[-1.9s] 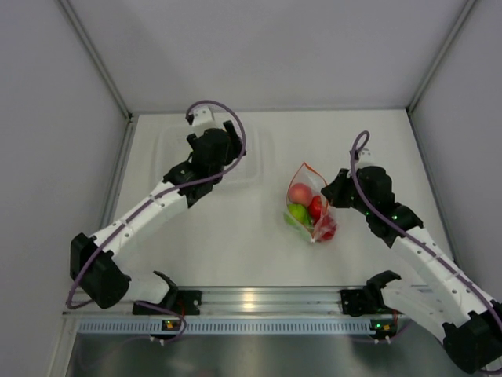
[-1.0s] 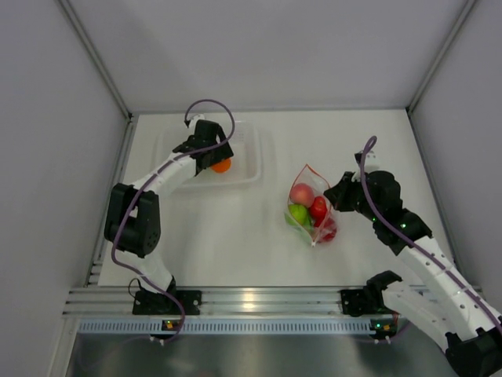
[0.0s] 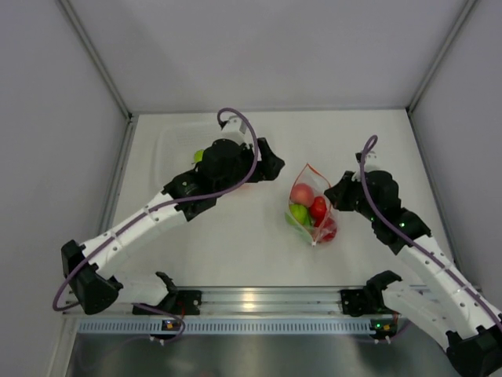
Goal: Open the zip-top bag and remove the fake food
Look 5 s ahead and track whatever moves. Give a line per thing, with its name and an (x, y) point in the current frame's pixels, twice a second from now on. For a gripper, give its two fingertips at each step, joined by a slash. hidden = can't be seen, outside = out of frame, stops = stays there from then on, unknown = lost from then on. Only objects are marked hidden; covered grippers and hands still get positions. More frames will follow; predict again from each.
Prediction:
clear zip-top bag: (311, 208) (312, 209) (319, 213) (322, 214) (322, 216) (322, 217) (321, 219) (321, 220) (318, 222) stops
bumpy round green fruit: (296, 214) (296, 214) (304, 218) (310, 218) (310, 219) (310, 219) hidden hidden hidden (314, 204) hidden
pink peach: (302, 195) hidden hidden hidden hidden hidden hidden hidden hidden hidden (306, 207)
long green pepper: (306, 227) (307, 227) (312, 230) (313, 233) (314, 233) (313, 233) (313, 234) (313, 236) (311, 239) (308, 236) (310, 234)
round red tomato: (318, 208) (319, 208) (328, 214) (334, 224) (336, 226) (335, 226) (333, 227) (332, 229) (326, 232) stops
dark red fake food: (326, 229) (327, 230) (333, 232) (334, 238) (334, 239) stops
robot's left gripper: (258, 163)/(282, 162) (308, 189)/(318, 190) (307, 198)/(317, 199) (304, 204)/(323, 208) (296, 208)/(319, 213) (290, 213)/(316, 221) (289, 220)/(304, 225) (292, 222)/(309, 228) (296, 212)/(314, 218) (300, 202)/(317, 208) (230, 158)/(248, 154)
robot's right gripper: (326, 191)/(326, 191) (326, 189)/(326, 189) (333, 189)/(333, 189) (332, 196)/(332, 196) (334, 196)/(335, 196) (334, 197)/(334, 197) (334, 198)/(334, 198) (330, 198)/(330, 198) (319, 205)/(320, 205) (322, 207)/(322, 207) (329, 203)/(329, 203)

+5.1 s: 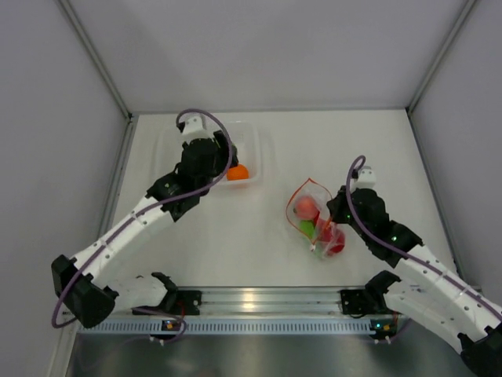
green apple: hidden (203, 159) (202, 156) hidden (201, 166) (199, 162) (209, 164) (215, 161) (215, 160) (212, 162) (207, 162)
pink peach: (306, 207) (306, 207) (306, 207) (304, 207) (305, 208) hidden hidden hidden hidden (326, 192) (312, 181)
dark red fake food: (334, 243) (335, 242) (334, 243) (334, 242) (335, 242) (335, 242) (331, 243) (324, 243) (324, 242) (328, 245) (332, 247)
robot's left gripper: (216, 154)/(234, 149) (196, 149)/(211, 142) (206, 150)/(229, 142) (236, 149)/(262, 146) (307, 190)/(320, 193) (314, 207)/(323, 208) (306, 196)/(329, 200) (305, 201)/(328, 206) (313, 200)/(334, 204) (308, 205)/(330, 209) (302, 201)/(326, 205)
robot's right gripper: (329, 202)/(329, 202) (328, 201)/(328, 201) (326, 203)/(326, 203) (323, 200)/(323, 200) (323, 196)/(323, 196) (333, 197)/(333, 197) (338, 202)/(338, 202) (339, 204)/(339, 204) (340, 206)/(341, 206) (338, 205)/(338, 205) (326, 202)/(326, 202)

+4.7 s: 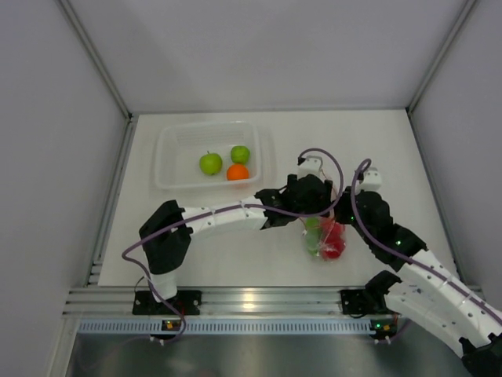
clear zip-top bag: (323, 218) (318, 218) (317, 218) (318, 219) (317, 219) (316, 218) (313, 215) (311, 213) (314, 213) (319, 215) (322, 218)
green apple: (210, 163) (204, 161) hidden hidden hidden hidden (214, 150) stops
pink peach: (326, 192) (299, 171) hidden (218, 170) (215, 169) stops
long green pepper: (312, 234) (312, 234) (311, 234) (311, 233) (311, 234) (309, 234) (306, 231) (304, 229) (304, 229) (310, 230) (313, 234)
round red tomato: (332, 229) (331, 229) (331, 231) (331, 233) (331, 232) (329, 230) (324, 226) (320, 224) (322, 223) (329, 228) (332, 232)
dark red fake food: (332, 247) (332, 246) (333, 247) (334, 248) (333, 248) (332, 246) (329, 241) (326, 238) (327, 237) (331, 240) (332, 243)
robot's left gripper: (306, 200)/(329, 205) (295, 187)/(319, 191) (212, 158)/(233, 150) (203, 173)/(223, 166) (204, 166)/(229, 156) (246, 167)/(273, 165) (282, 193)/(308, 198) (286, 197)/(307, 201) (304, 204)/(314, 207) (309, 215)/(323, 218) (311, 217)/(327, 221)
robot's right gripper: (333, 202)/(334, 202) (323, 200)/(323, 200) (324, 200)/(324, 200) (323, 206)/(323, 206) (321, 203)/(321, 203) (313, 203)/(313, 203) (311, 195)/(311, 195) (308, 194)/(308, 194) (315, 195)/(315, 195) (336, 202)/(337, 203) (338, 208)/(339, 208)

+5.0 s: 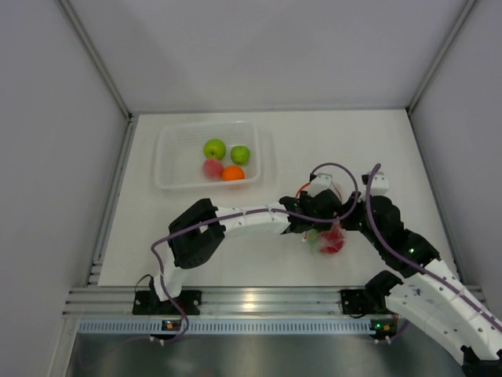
clear zip-top bag: (322, 218) (324, 220) (319, 218) (308, 212) (308, 215) (306, 219) (299, 216) stops
long green pepper: (313, 234) (314, 236) (310, 236) (300, 231) hidden (303, 220) (301, 190) (266, 167) (188, 157) (191, 169) (191, 173)
round red tomato: (332, 232) (335, 234) (332, 233) (321, 228) (316, 225) (313, 227) (286, 223) (289, 217) (296, 212) stops
dark red fake food: (332, 243) (332, 248) (328, 248) (318, 243) (321, 242) (317, 244) (303, 243) (301, 238) (305, 231) stops
robot's left gripper: (310, 217)/(326, 221) (307, 224)/(323, 228) (309, 223)/(324, 227) (296, 215)/(311, 218) (301, 210)/(315, 213) (302, 205)/(315, 211) (299, 186)/(313, 191) (261, 155)/(276, 152) (178, 152)/(190, 144) (178, 171)/(200, 161) (214, 149)/(236, 142)
robot's right gripper: (338, 208)/(339, 208) (339, 208)/(339, 208) (336, 206)/(336, 206) (320, 198)/(320, 198) (329, 196)/(329, 196) (318, 195)/(318, 195) (316, 196)/(316, 196) (319, 194)/(319, 194) (323, 194)/(323, 194) (323, 195)/(323, 195) (316, 197)/(317, 197)

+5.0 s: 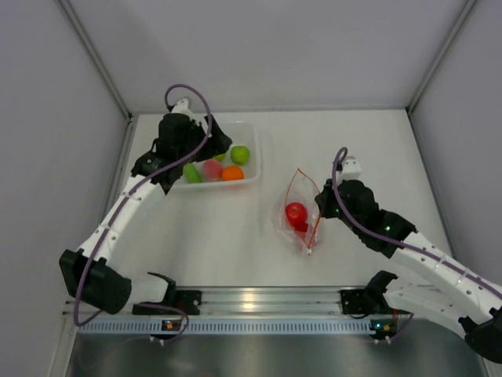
round red tomato: (296, 214) (297, 214) (303, 217) (308, 220) hidden hidden hidden (303, 211) (301, 202) (278, 177) hidden
dark red fake food: (304, 231) (307, 232) (310, 232) (310, 234) (304, 236) (301, 235) (306, 242) (316, 236) (307, 237) stops
robot's left gripper: (208, 149)/(230, 141) (287, 172)/(299, 173) (310, 197)/(311, 197) (303, 208)/(313, 210) (295, 202)/(315, 207) (291, 204)/(309, 209) (297, 211)/(317, 217) (294, 209)/(313, 218) (291, 196)/(310, 208) (268, 173)/(290, 178) (180, 157)/(199, 147)
robot's right gripper: (317, 197)/(317, 197) (314, 195)/(314, 195) (319, 192)/(319, 192) (329, 201)/(329, 201) (331, 207)/(331, 207) (330, 208)/(330, 208) (324, 202)/(324, 202) (321, 188)/(322, 188) (313, 190)/(313, 190) (315, 196)/(315, 196) (318, 195)/(318, 195)

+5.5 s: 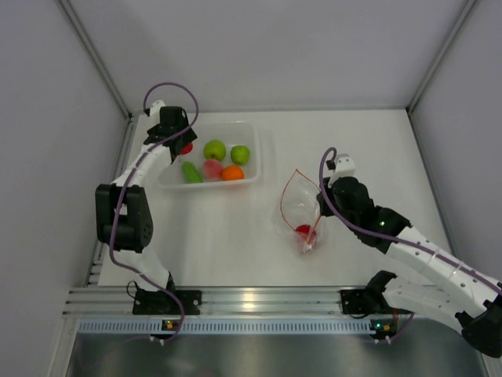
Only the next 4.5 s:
clear zip-top bag: (299, 212) (300, 212) (300, 214) (303, 217) (308, 219) (314, 223) (318, 229) (318, 233) (310, 231) (296, 224)
round red tomato: (184, 145) (193, 150) hidden (197, 148) stops
robot's left gripper: (171, 147)/(188, 136) (177, 145)/(198, 132) (236, 128)/(259, 123) (311, 198)/(316, 199) (314, 207)/(316, 207) (311, 226)/(322, 228) (310, 241)/(331, 246) (310, 248)/(333, 254) (305, 243)/(328, 252) (294, 222)/(318, 229)
robot's right gripper: (319, 196)/(319, 196) (321, 196)/(321, 196) (317, 197)/(317, 197) (319, 198)/(319, 198) (324, 199)/(324, 199) (328, 202)/(328, 202) (336, 214)/(336, 214) (338, 219)/(339, 219) (331, 214)/(331, 214) (316, 212)/(316, 212)

